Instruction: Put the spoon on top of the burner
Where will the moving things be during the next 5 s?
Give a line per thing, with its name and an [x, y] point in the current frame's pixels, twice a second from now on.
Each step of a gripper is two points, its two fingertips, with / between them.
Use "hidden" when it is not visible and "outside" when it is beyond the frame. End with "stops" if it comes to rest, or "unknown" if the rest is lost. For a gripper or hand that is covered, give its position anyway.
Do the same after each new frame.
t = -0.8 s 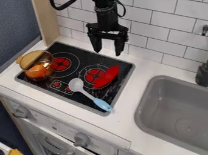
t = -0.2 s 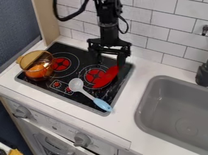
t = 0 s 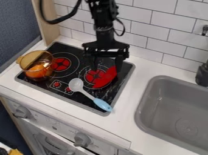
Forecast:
white spoon with blue handle: [90, 94] [90, 94] [90, 94] [90, 94] [94, 93] [94, 93] [90, 91] [113, 88] [122, 85] [113, 82] [103, 79]
red chili pepper: [107, 77] [107, 77] [107, 77] [107, 77] hidden hidden [107, 77] [106, 77] [103, 77] [96, 74] [90, 72]
black robot gripper: [94, 70]/[118, 72] [95, 88]/[121, 86] [95, 102]/[120, 97] [91, 111]/[114, 105] [97, 109]/[113, 105] [97, 109]/[109, 104] [93, 108]/[105, 103] [111, 107]/[124, 103] [119, 104]/[132, 101] [111, 98]/[123, 95] [103, 93]/[115, 89]

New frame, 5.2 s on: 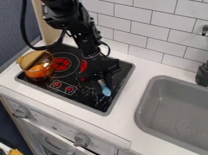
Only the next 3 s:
white spoon with blue handle: [97, 77] [79, 70] [80, 66] [93, 68] [95, 79] [94, 81] [94, 81]
red chili pepper: [83, 72] [66, 73] [62, 72] stops
black robot gripper: [99, 93]/[111, 89] [82, 84]/[94, 79] [82, 80]/[93, 76] [93, 82]/[104, 79] [92, 93]/[107, 90] [86, 94]/[109, 90] [84, 84]/[110, 80]

